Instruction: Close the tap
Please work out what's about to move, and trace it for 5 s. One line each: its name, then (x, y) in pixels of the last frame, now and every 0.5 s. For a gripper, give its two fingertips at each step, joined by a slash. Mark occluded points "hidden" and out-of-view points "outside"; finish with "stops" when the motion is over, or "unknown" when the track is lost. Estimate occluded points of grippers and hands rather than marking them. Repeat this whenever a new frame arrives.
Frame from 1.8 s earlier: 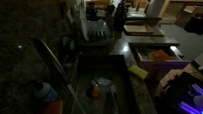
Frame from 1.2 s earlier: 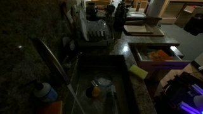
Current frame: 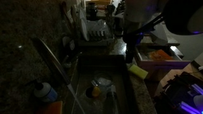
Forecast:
black robot gripper: (128, 63)/(129, 60) (119, 61)/(120, 59) (103, 64)/(104, 61) (83, 69)/(85, 66) (72, 66)/(72, 64) (68, 65)/(67, 63) (67, 68)/(67, 65) (67, 70)/(66, 67) (66, 70)/(66, 67) (66, 69)/(65, 67) (65, 66)/(65, 64)

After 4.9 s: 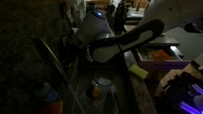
black robot gripper: (65, 66)/(65, 64) (65, 65)/(64, 63) (65, 68)/(64, 66) (64, 68)/(63, 66) (62, 65)/(62, 62) (62, 63)/(62, 60) (63, 63)/(63, 60) (64, 62)/(63, 60) (63, 63)/(62, 60) stops

